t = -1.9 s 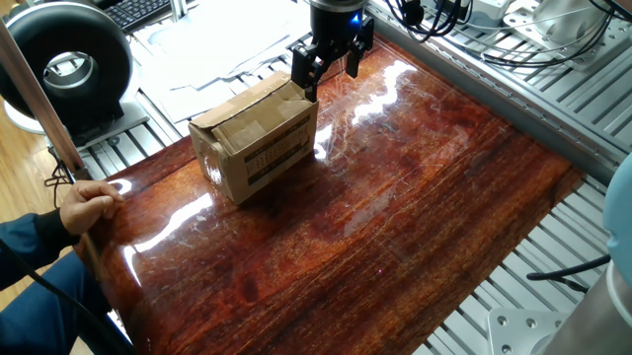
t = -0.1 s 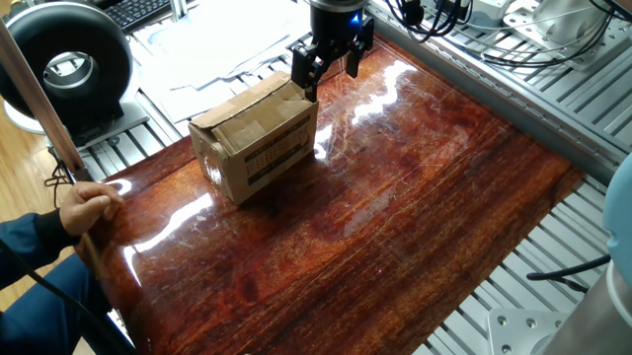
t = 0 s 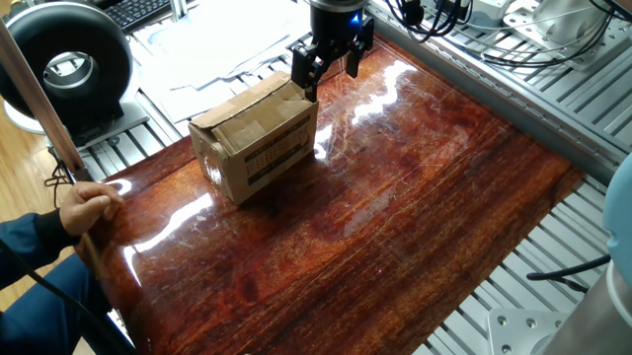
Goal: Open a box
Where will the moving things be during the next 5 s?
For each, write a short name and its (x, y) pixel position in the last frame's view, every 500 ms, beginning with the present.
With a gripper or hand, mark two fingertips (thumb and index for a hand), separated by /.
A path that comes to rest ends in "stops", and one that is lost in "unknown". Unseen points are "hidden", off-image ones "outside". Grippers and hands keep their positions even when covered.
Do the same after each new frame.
human hand: (109, 200)/(121, 201) outside outside outside (63, 74)/(91, 50) (89, 170)/(98, 158) (113, 204)/(125, 203) (114, 198)/(127, 197) stops
gripper: (313, 97)/(350, 76) (313, 97)/(350, 76) (313, 97)/(350, 76) (339, 100)/(339, 100) (351, 110)/(351, 110) (352, 111)/(353, 111) (350, 108)/(350, 108) (337, 94)/(338, 94) (305, 84)/(305, 84) (294, 85)/(295, 84) (281, 79)/(282, 79)

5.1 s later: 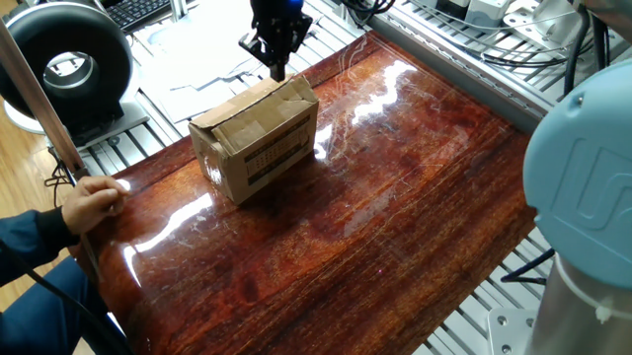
human hand: (116, 195)/(127, 194) (105, 153)/(122, 125) (89, 253)/(99, 242) (98, 225)/(108, 222) (107, 197)/(117, 201) stops
gripper: (277, 77)/(278, 77) (282, 79)/(282, 79) (257, 81)/(258, 80) (243, 86)/(243, 86) (237, 89)/(237, 89) (245, 97)/(245, 97) (250, 103)/(251, 103) (257, 103)/(257, 103) (267, 103)/(267, 103) (288, 108)/(288, 108) (296, 118)/(297, 118)

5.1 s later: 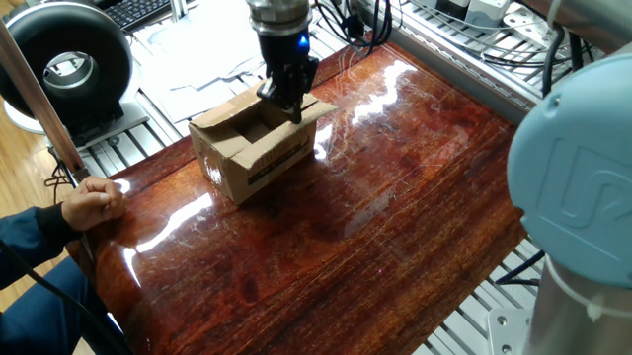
gripper: (296, 119)/(296, 119) (293, 125)/(294, 125) (297, 120)/(298, 120) (281, 111)/(282, 111) (269, 112)/(269, 112) (258, 109)/(258, 108) (244, 96)/(244, 95) (233, 84)/(233, 84) (220, 79)/(220, 78) (212, 83)/(213, 82) (205, 99)/(206, 99)

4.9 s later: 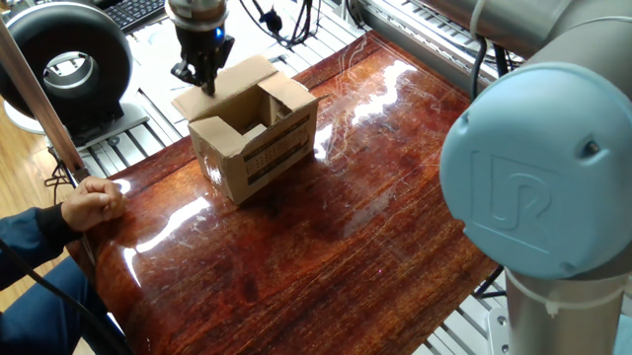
brown cardboard box: (249, 128) (254, 135) (249, 127) (249, 126) (249, 125) (249, 125) (250, 124) (255, 119) (255, 116) stops
gripper: (207, 92)/(207, 92) (207, 103)/(207, 103) (219, 85)/(219, 85) (225, 87)/(225, 87) (241, 92)/(241, 91) (262, 104)/(263, 103) (268, 109)/(268, 108) (277, 98)/(278, 97) (287, 83)/(287, 83) (303, 70)/(303, 69) (310, 70)/(310, 70)

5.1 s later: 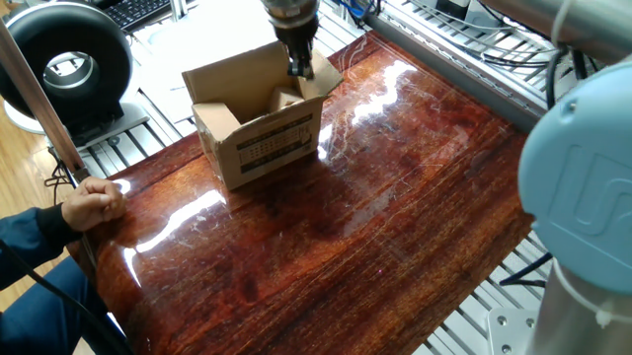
gripper: (308, 75)/(308, 74) (305, 79)/(306, 78) (297, 81)/(297, 80) (270, 97)/(270, 97) (253, 115)/(253, 114) (239, 126)/(239, 125) (228, 128)/(228, 128) (236, 123)/(237, 123) (238, 126)/(238, 126) (237, 135)/(238, 135) (245, 132)/(245, 132)

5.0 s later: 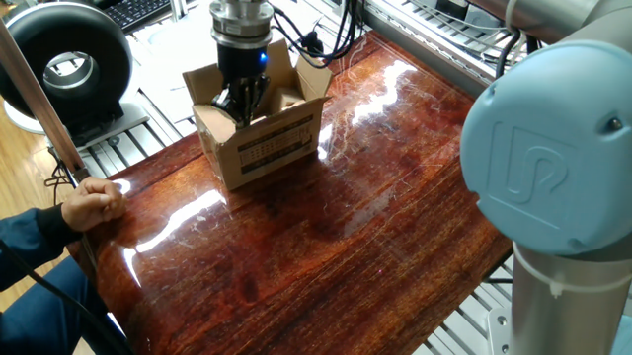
human hand: (109, 199)/(117, 202) (109, 199)/(117, 202) (109, 199)/(117, 202) (109, 199)/(117, 202) (109, 199)/(117, 202) (109, 199)/(117, 202) (98, 191)/(109, 187) (64, 158)/(82, 126) (104, 172)/(119, 138) (128, 229)/(136, 223) (129, 232)/(137, 228)
gripper: (244, 133)/(244, 133) (251, 125)/(252, 125) (252, 121)/(253, 121) (252, 115)/(253, 115) (252, 112)/(252, 111) (244, 116)/(245, 116) (238, 122)/(238, 122) (233, 123)/(233, 123) (233, 125)/(234, 125) (243, 122)/(243, 122) (247, 124)/(247, 124)

